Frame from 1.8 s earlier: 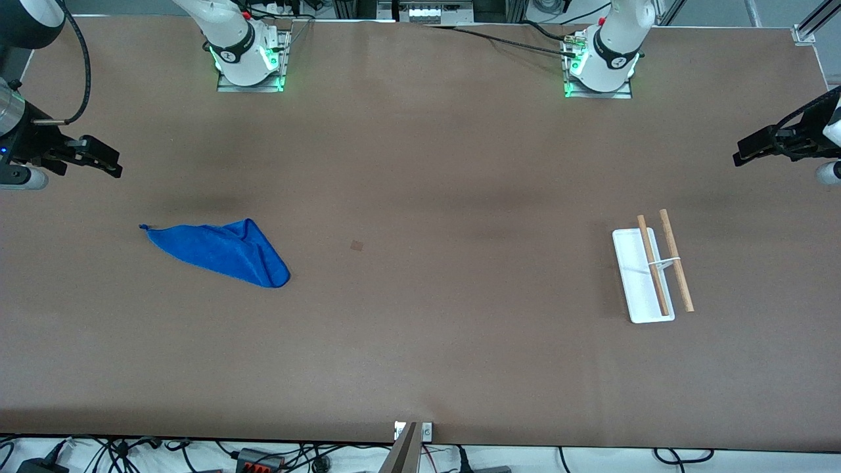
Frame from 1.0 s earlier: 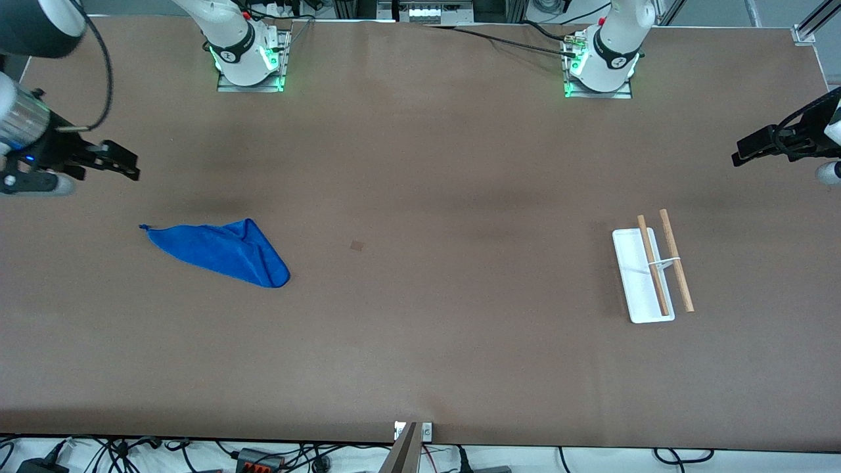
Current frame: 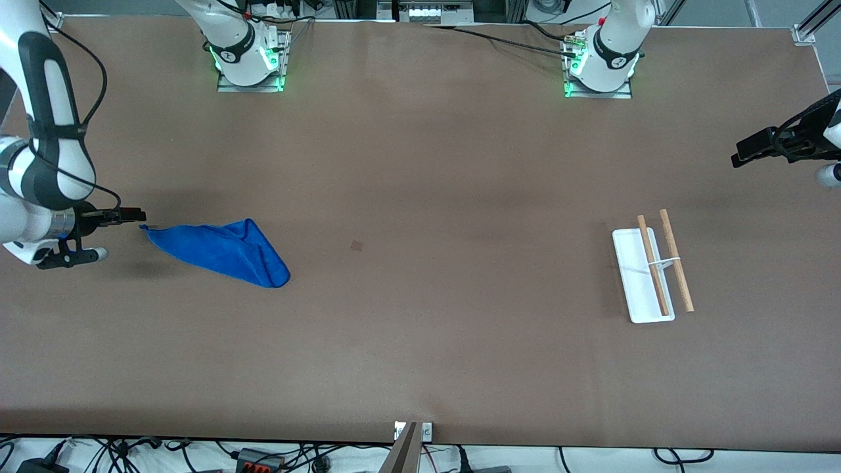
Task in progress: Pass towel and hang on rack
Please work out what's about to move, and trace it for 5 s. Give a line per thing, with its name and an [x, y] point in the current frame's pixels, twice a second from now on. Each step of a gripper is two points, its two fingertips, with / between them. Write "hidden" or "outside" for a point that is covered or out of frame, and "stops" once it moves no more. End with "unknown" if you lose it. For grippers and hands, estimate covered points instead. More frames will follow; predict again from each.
blue towel: [226, 250] [226, 250] [226, 250] [226, 250] [225, 251] [223, 253] [221, 256] [270, 266] [435, 235] [499, 205] [531, 189]
robot's left gripper: [734, 163]/[784, 159] [733, 163]/[783, 160] [734, 164]/[784, 160] [734, 164]/[784, 160] [733, 164]/[782, 161] [733, 164]/[782, 161] [733, 165]/[782, 161] [734, 165]/[782, 161] [719, 173]/[763, 169] [707, 165]/[748, 162] [680, 167]/[713, 183]
robot's right gripper: [107, 222]/[142, 216] [130, 241]/[153, 220] [140, 237]/[154, 219] [140, 242]/[153, 225] [144, 238]/[151, 228] [149, 232]/[149, 231] [132, 243]/[132, 243] [243, 233]/[244, 233] [423, 193]/[423, 192] [524, 159]/[525, 158] [546, 146]/[547, 146]

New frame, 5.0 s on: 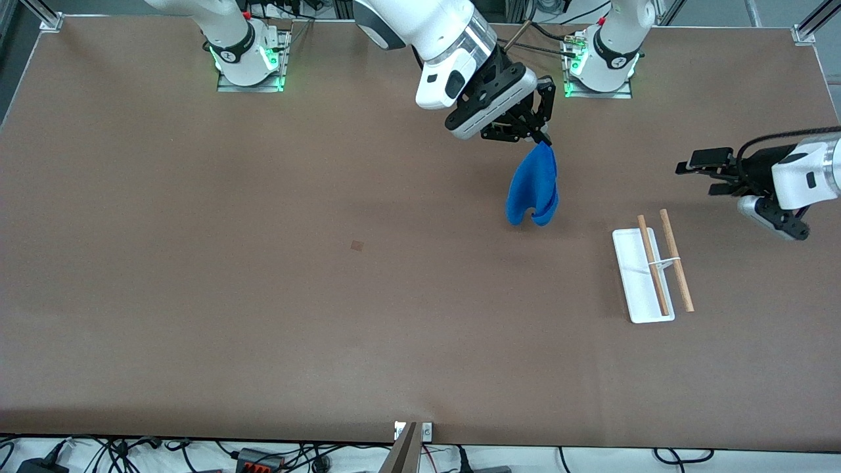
blue towel: [534, 188] [519, 196] [529, 191] [524, 194] [523, 196] [529, 201] [547, 212] [604, 235] [660, 244] stops
robot's left gripper: [678, 169]/[709, 188] [629, 187]/[632, 226] [567, 191]/[558, 232] [535, 198]/[525, 237] [521, 208]/[515, 237] [510, 222]/[510, 223] [542, 228]/[542, 230] [617, 237]/[617, 239] [680, 244]/[680, 246] [688, 252]/[688, 253] [686, 248]/[690, 261]
robot's right gripper: [547, 146]/[548, 145] [554, 145]/[555, 144] [554, 145]/[555, 144] [554, 145]/[555, 144] [554, 145]/[555, 144] [554, 145]/[555, 145] [532, 162]/[559, 145] [445, 203]/[494, 185] [336, 228]/[386, 224] [232, 241]/[281, 249] [117, 242]/[164, 250]

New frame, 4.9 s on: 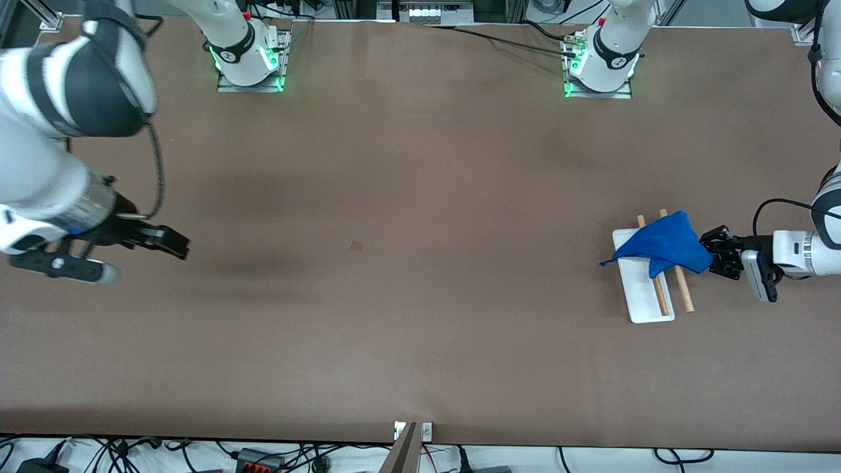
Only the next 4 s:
robot's left gripper: [684, 249]/[687, 258] [697, 240]/[707, 270] [728, 233]/[739, 266] [770, 208]/[788, 245] [757, 207]/[776, 243] [744, 203]/[770, 239] [725, 188]/[767, 214] [718, 167]/[766, 173] [716, 169]/[765, 168]
robot's right gripper: [137, 245]/[185, 255] [50, 222]/[102, 225] [35, 202]/[89, 204] [55, 180]/[106, 182] [58, 177]/[110, 179] [59, 175]/[111, 176] stops

